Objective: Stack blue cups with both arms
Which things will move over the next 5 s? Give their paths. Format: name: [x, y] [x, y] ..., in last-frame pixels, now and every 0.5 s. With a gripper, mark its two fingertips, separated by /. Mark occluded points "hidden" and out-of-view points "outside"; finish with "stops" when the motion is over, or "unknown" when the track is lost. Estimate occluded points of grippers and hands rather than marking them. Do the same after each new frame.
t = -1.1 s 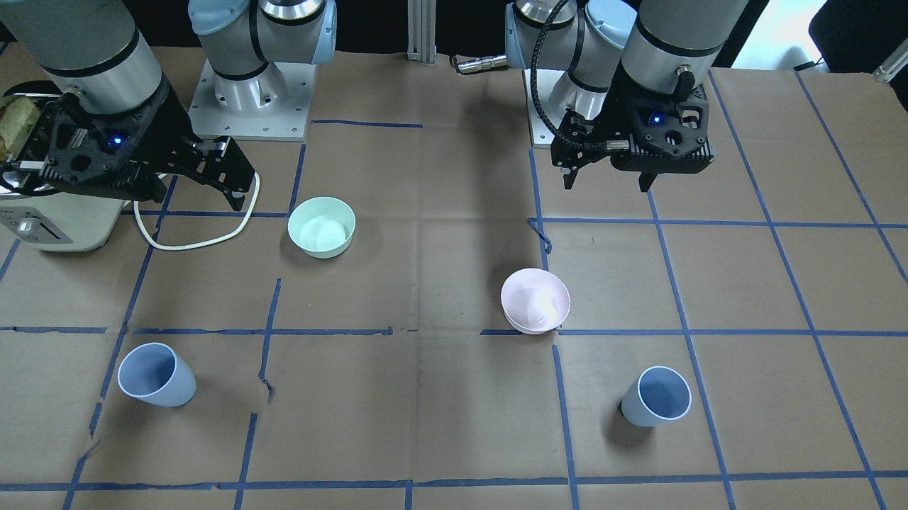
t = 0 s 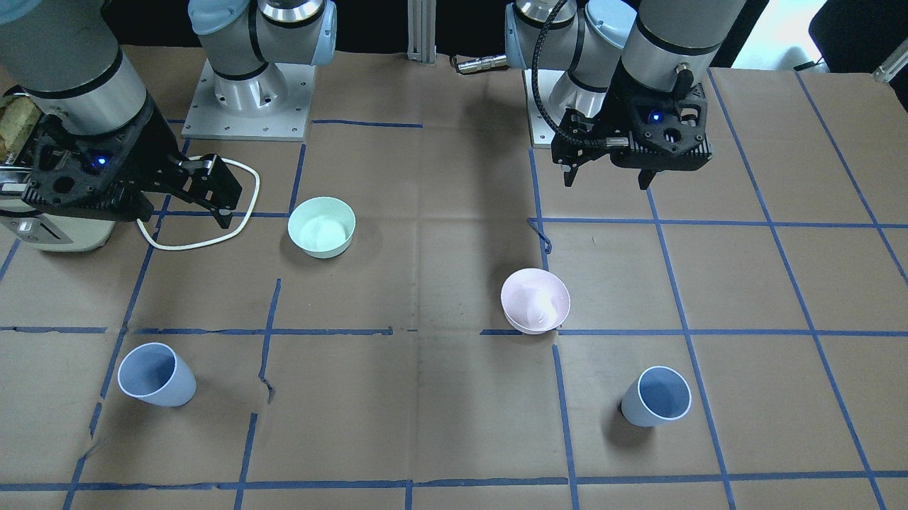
blue cup: [156, 374] [156, 374] [156, 374] [156, 374] [156, 374] [156, 374] [143, 360] [129, 333] [113, 295] [101, 262] [152, 285]
blue cup: [657, 397] [657, 397] [657, 397] [657, 397] [657, 397] [657, 397] [623, 402] [566, 400] [492, 393] [423, 387] [422, 387]
robot's left gripper: [638, 187]/[571, 184] [644, 231]/[578, 229] [659, 330]/[595, 325] [652, 386]/[592, 379] [648, 390]/[597, 386] [643, 391]/[620, 390] [624, 392]/[622, 392] [506, 399]/[503, 399] [410, 380]/[407, 379] [414, 378]/[385, 369] [447, 339]/[386, 323]
robot's right gripper: [222, 223]/[149, 216] [122, 280]/[45, 279] [90, 303]/[18, 308] [124, 344]/[57, 349] [144, 364]/[82, 369] [148, 371]/[108, 375] [129, 374]/[126, 374] [83, 309]/[80, 309] [65, 264]/[61, 264] [66, 262]/[62, 262] [73, 267]/[69, 267]

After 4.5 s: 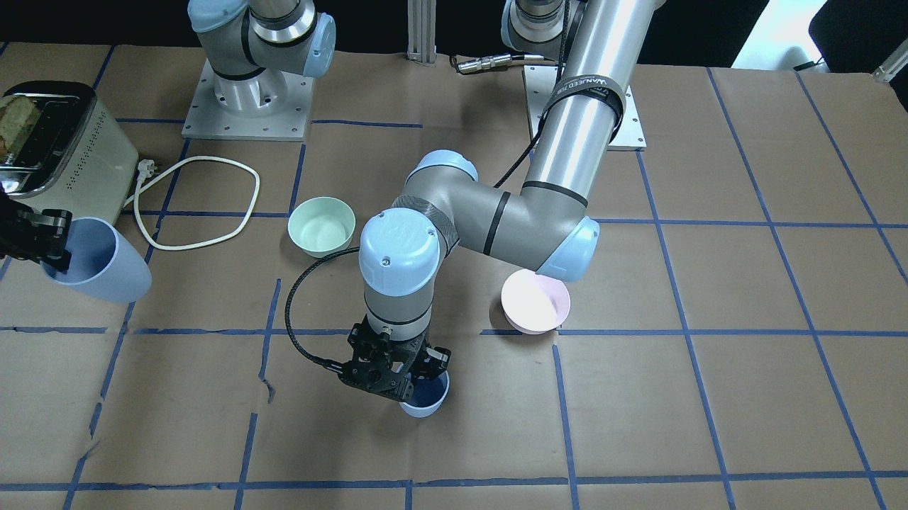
blue cup: [98, 261] [148, 283] [198, 305] [257, 328] [369, 352] [411, 363] [421, 368] [421, 372] stops
robot's left gripper: [413, 378]/[387, 370] [442, 344]/[382, 328] [543, 270]/[474, 261] [630, 212]/[559, 210] [643, 187]/[575, 187] stops
robot's right gripper: [65, 262]/[62, 262] [70, 266]/[66, 266] [131, 285]/[127, 285] [230, 326]/[226, 326] [353, 345]/[349, 344] [389, 356]/[386, 355] [393, 361]/[391, 360] [406, 371]/[389, 367] [414, 344]/[354, 331] [294, 262]/[221, 252] [244, 193]/[173, 184]

